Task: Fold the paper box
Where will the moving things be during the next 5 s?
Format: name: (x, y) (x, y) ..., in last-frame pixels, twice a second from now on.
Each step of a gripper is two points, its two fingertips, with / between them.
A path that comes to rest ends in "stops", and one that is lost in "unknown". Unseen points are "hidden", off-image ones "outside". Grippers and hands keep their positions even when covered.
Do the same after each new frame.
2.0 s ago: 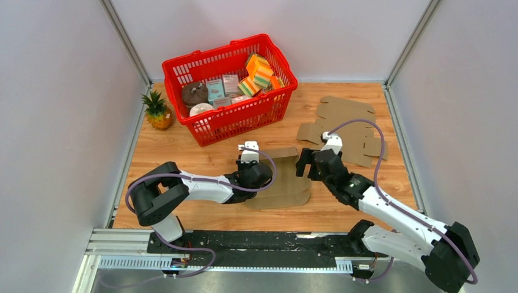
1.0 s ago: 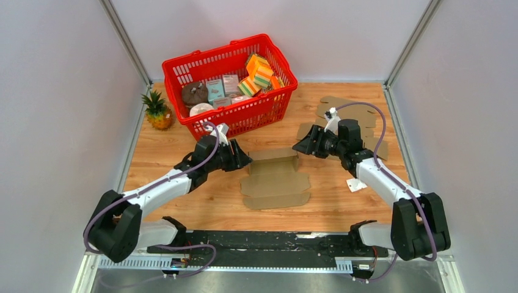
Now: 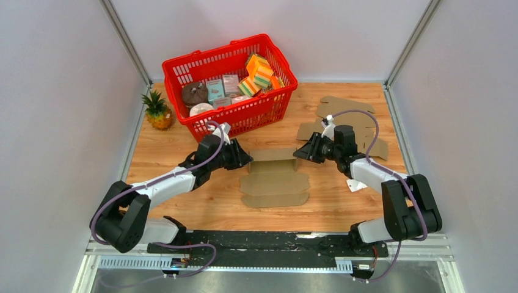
brown cardboard box: (274, 178) (274, 177) (274, 177) (274, 177) (273, 174) (275, 170) (267, 163) (258, 178) (254, 180) (251, 173) (245, 161)
robot's left gripper: (246, 159)/(252, 158) (247, 159)/(249, 159) (244, 158)/(252, 160) (271, 191)/(277, 200) (287, 189)/(291, 206) (284, 191)/(285, 194) (275, 181)/(275, 181) (247, 164)/(247, 164) (235, 157)/(236, 150) (218, 149)/(228, 137) (224, 180)/(234, 180)
robot's right gripper: (295, 153)/(298, 154) (294, 153)/(297, 154) (298, 155)/(311, 160) (302, 194)/(311, 199) (299, 197)/(299, 197) (297, 197)/(298, 198) (323, 147)/(345, 154) (320, 161)/(342, 165) (298, 177)/(320, 175) (285, 188)/(302, 185) (255, 150)/(271, 150)

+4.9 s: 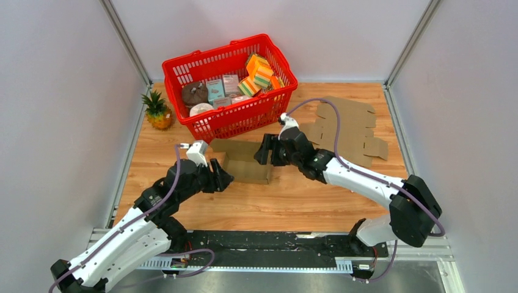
small white packet: hidden hidden hidden (356, 185) (359, 187) (360, 189) hidden hidden hidden hidden (240, 169)
robot's left gripper: (222, 176)/(233, 176) (227, 181)/(238, 182) (231, 180)/(242, 183) (230, 179)/(241, 182) (229, 180)/(240, 184) (229, 180)/(240, 183) (229, 180)/(240, 183) (211, 165)/(224, 167) (192, 180)/(205, 179) (196, 179)/(213, 179) (206, 170)/(221, 169)
robot's right gripper: (256, 156)/(271, 156) (265, 148)/(287, 147) (347, 149)/(366, 166) (343, 171)/(358, 186) (348, 173)/(365, 189) (357, 182)/(369, 197) (358, 185)/(363, 191) (308, 179)/(315, 180) (249, 176)/(257, 173) (262, 166)/(284, 157) (269, 158)/(288, 148)

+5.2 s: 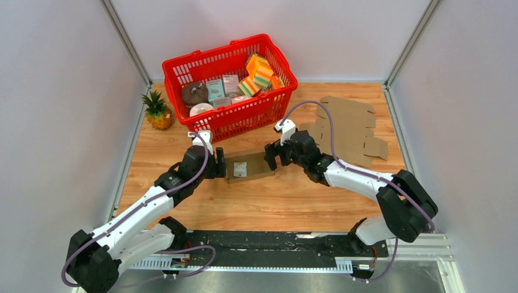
brown cardboard box: (249, 165) (249, 163) (249, 161) (249, 161) (249, 164) (249, 167) (252, 173) (254, 177) (254, 180) (255, 179) (257, 174)
small white packet: (240, 169) (240, 169) (239, 171) (240, 172) (241, 172) (242, 174) (246, 178) (248, 180) (247, 181) (247, 180) hidden
robot's left gripper: (208, 164)/(224, 164) (214, 152)/(227, 155) (221, 153)/(224, 153) (225, 152)/(225, 152) (226, 155)/(226, 155) (226, 160)/(226, 160) (229, 164)/(229, 164) (230, 166)/(230, 166) (231, 167)/(231, 167) (230, 167)/(230, 167) (224, 170)/(233, 170)
robot's right gripper: (266, 157)/(283, 146) (263, 152)/(276, 143) (266, 149)/(270, 146) (269, 150)/(270, 149) (271, 154)/(273, 154) (270, 155)/(272, 155) (272, 164)/(285, 164) (277, 180)/(299, 177) (252, 169)/(268, 183) (257, 158)/(263, 169) (258, 166)/(260, 171)

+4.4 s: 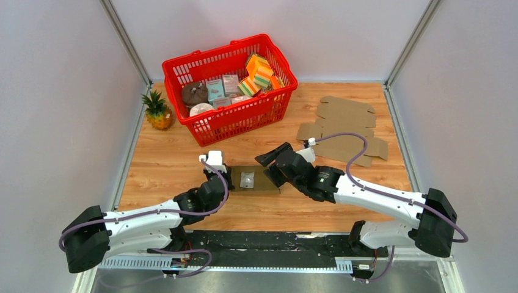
brown cardboard box: (254, 180) (257, 175) (259, 171) (260, 171) (263, 175) (264, 176) (265, 176) stops
robot's left gripper: (230, 167)/(230, 167) (227, 168)/(231, 168) (219, 175)/(227, 177) (236, 166)/(239, 166) (239, 173)/(242, 173) (241, 176)/(243, 176) (245, 176)/(249, 176) (248, 179)/(251, 179) (232, 170)/(244, 169) (228, 177)/(238, 172) (237, 175)/(245, 169)
robot's right gripper: (257, 158)/(265, 170) (256, 163)/(258, 167) (264, 173)/(268, 181) (261, 182)/(272, 189) (270, 167)/(283, 167) (269, 164)/(272, 164) (274, 170)/(275, 171) (277, 165)/(281, 166) (281, 166)/(285, 167) (283, 164)/(285, 165) (286, 163)/(287, 164)

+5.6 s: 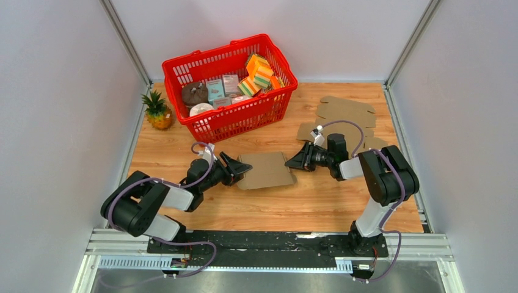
brown cardboard box: (265, 171) (262, 174) (258, 172) (261, 173) (265, 175) (269, 177) (270, 185) (269, 194) stops
robot's left gripper: (247, 172)/(251, 166) (246, 175)/(249, 169) (240, 176)/(241, 168) (237, 182)/(239, 174) (234, 183)/(236, 174) (201, 178)/(211, 171) (191, 177)/(203, 173) (221, 182)/(229, 182) (231, 178)/(239, 181) (240, 177)/(241, 178) (241, 178)/(244, 179)
robot's right gripper: (285, 163)/(287, 164) (275, 164)/(293, 158) (257, 196)/(266, 175) (251, 184)/(258, 167) (251, 180)/(255, 170) (261, 185)/(266, 174) (264, 190)/(271, 176) (261, 200)/(265, 185) stops

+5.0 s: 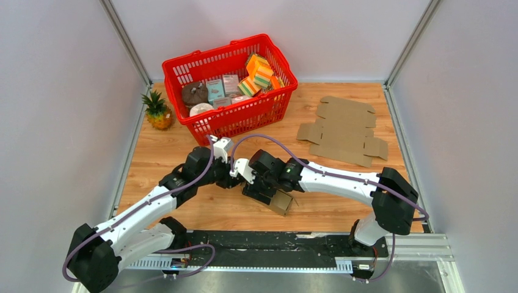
robot's left gripper: (242, 178)/(244, 179) (244, 178)/(244, 178) (243, 177)/(247, 179) (247, 177)/(248, 178) (249, 179)/(249, 179) (250, 179)/(250, 179) (250, 179)/(250, 179) (248, 181)/(248, 181) (234, 175)/(244, 178) (244, 177)/(245, 177) (249, 187)/(249, 187)
robot's right gripper: (258, 198)/(263, 181) (259, 198)/(266, 178) (277, 188)/(296, 173) (299, 192)/(305, 190) (300, 191)/(300, 190) (299, 190)/(299, 190) (299, 190)/(299, 190) (298, 187)/(298, 187) (294, 186)/(294, 186) (293, 186)/(294, 185) (286, 188)/(296, 185)

